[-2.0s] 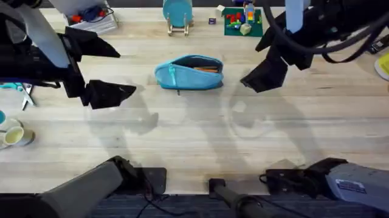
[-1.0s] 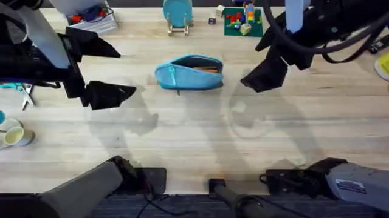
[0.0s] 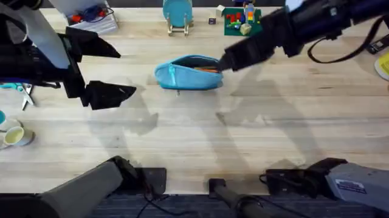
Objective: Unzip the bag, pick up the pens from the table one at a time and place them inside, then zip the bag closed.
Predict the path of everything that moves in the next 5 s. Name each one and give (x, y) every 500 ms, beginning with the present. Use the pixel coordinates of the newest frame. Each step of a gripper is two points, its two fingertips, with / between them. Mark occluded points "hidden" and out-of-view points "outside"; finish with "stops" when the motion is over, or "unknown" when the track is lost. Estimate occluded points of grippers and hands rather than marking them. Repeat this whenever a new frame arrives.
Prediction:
robot's right gripper: (219, 65)/(239, 55) (207, 57)/(238, 56) (190, 56)/(224, 56) (175, 64)/(210, 60) (172, 76)/(204, 70) (167, 80)/(199, 73) (165, 79)/(197, 72) (162, 73)/(194, 68) (160, 74)/(191, 70) (160, 79)/(190, 74) (159, 77)/(188, 73)

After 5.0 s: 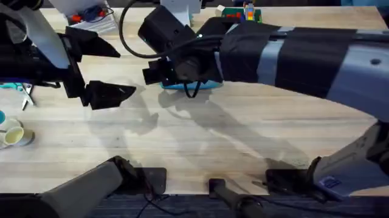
robot's left gripper: (120, 56)/(135, 85) (120, 56)/(135, 85) (120, 56)/(135, 85) (120, 56)/(135, 85) (120, 56)/(135, 85) (120, 56)/(135, 85) (120, 56)/(135, 85) (120, 54)/(134, 84) (120, 54)/(134, 84) (118, 50)/(132, 80) (123, 50)/(135, 74)
robot's right gripper: (159, 77)/(188, 73) (158, 73)/(187, 69) (161, 76)/(189, 70) (167, 73)/(191, 69) (171, 70)/(183, 68) (175, 69)/(178, 69) (177, 70)/(177, 70) (177, 69)/(177, 69) (176, 64)/(176, 64) stops

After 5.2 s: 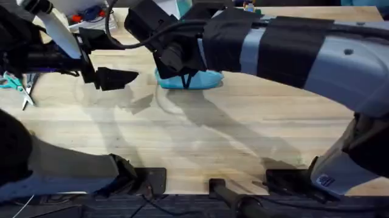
robot's left gripper: (125, 48)/(137, 70) (141, 47)/(150, 68) (156, 46)/(162, 69) (160, 48)/(165, 71) (164, 55)/(168, 72) (166, 64)/(166, 64) stops
robot's right gripper: (176, 64)/(177, 64) (177, 64)/(177, 64) (177, 64)/(177, 64) (177, 64)/(177, 64) (177, 64)/(177, 64) (176, 64)/(176, 64) (177, 64)/(177, 64) (181, 66)/(181, 66) (187, 67)/(187, 67) (195, 68)/(195, 68) (201, 67)/(201, 67)

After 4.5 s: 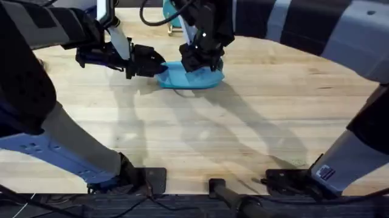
robot's right gripper: (195, 68)/(195, 68) (201, 67)/(201, 67) (210, 65)/(210, 65) (220, 63)/(220, 63) (229, 61)/(229, 61) (234, 62)/(234, 62) (244, 59)/(244, 59) (256, 66)/(256, 66) (256, 69)/(256, 69) (263, 56)/(263, 56) (267, 35)/(269, 35)

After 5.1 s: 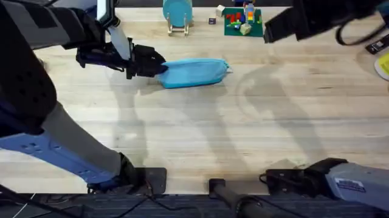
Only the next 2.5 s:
robot's left gripper: (167, 65)/(167, 65) (167, 65)/(167, 65) (164, 55)/(168, 77) (164, 54)/(168, 76) (162, 51)/(167, 75) (154, 49)/(162, 80)
robot's right gripper: (268, 38)/(271, 37) (258, 65)/(292, 51) stops

